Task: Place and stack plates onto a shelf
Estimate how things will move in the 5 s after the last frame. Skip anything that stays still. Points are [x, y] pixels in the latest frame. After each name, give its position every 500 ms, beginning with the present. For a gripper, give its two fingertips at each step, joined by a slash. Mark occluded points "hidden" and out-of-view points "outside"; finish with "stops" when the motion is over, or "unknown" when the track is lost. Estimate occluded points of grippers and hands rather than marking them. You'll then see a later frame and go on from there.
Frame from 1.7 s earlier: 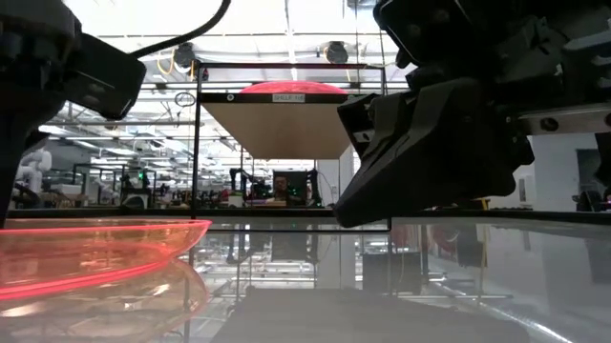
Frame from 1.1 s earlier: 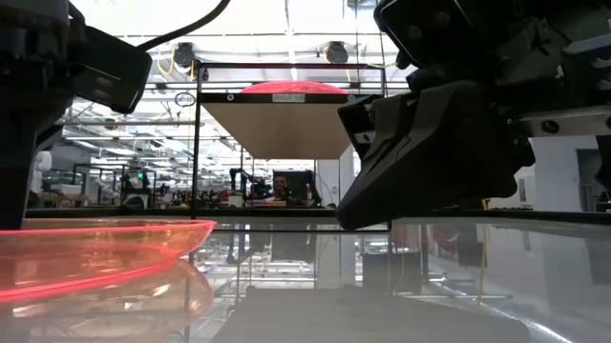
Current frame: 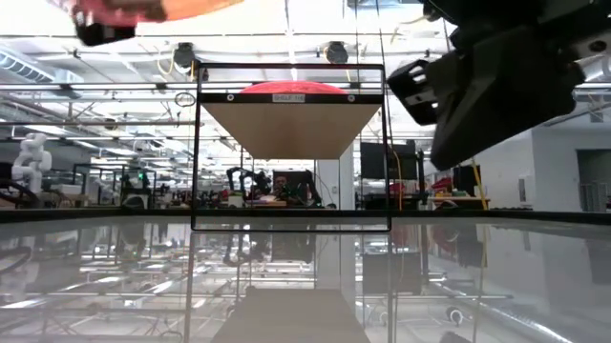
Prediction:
translucent pink plate: [155, 0] [202, 10] [249, 20] [297, 30] [299, 54] [300, 72] [298, 79] [297, 85] stops
robot's left gripper: [162, 21]/[162, 21] outside [260, 9]/[260, 9] [258, 47]/[258, 47] [258, 69]/[258, 69] [252, 76]/[256, 72] [250, 77]/[253, 72] [242, 82]/[244, 79] [240, 83]/[242, 81] [234, 55]/[235, 52] [233, 44]/[234, 42]
robot's right gripper: [435, 162]/[435, 162] [465, 137]/[465, 137] [474, 122]/[474, 122] [480, 129]/[480, 129] [480, 129]/[480, 129] [481, 129]/[481, 129] [481, 129]/[481, 129] [480, 129]/[480, 129] [459, 128]/[459, 128] [374, 89]/[374, 89] [317, 87]/[317, 87]

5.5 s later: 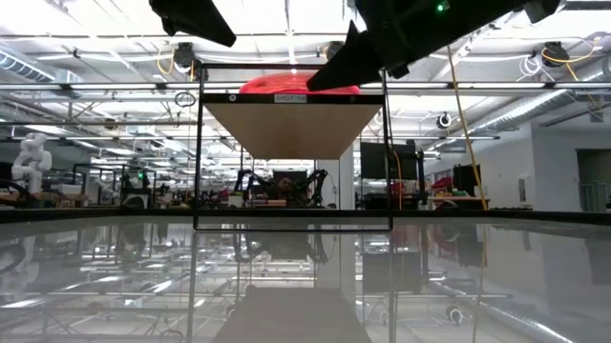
robot's left gripper: [233, 44]/[234, 41] [233, 43]/[234, 41] [233, 43]/[234, 40] [233, 42]/[234, 40] [236, 25]/[236, 22] [237, 17]/[237, 17] [194, 38]/[194, 37] [178, 69]/[178, 69] [175, 95]/[175, 95] [173, 100]/[173, 100] [167, 98]/[167, 98]
robot's right gripper: [312, 90]/[312, 90] [305, 98]/[305, 98] [312, 85]/[312, 85] [306, 82]/[306, 82] outside outside outside [474, 48]/[474, 48] [467, 87]/[467, 87] [468, 113]/[468, 113] [475, 113]/[475, 113]

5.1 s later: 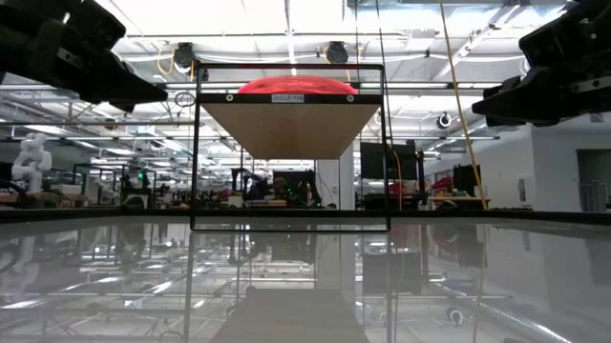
robot's left gripper: [166, 95]/[166, 95] [157, 95]/[157, 94] [143, 82]/[142, 82] [144, 89]/[144, 89] [143, 77]/[143, 77] [139, 59]/[139, 59] [135, 49]/[134, 48] [135, 72]/[134, 72] stops
robot's right gripper: [476, 113]/[476, 113] [467, 108]/[467, 108] [466, 109]/[466, 109] [466, 105]/[466, 105] [470, 95]/[470, 95] [473, 91]/[473, 91] [473, 84]/[473, 84] [473, 98]/[473, 98] stops

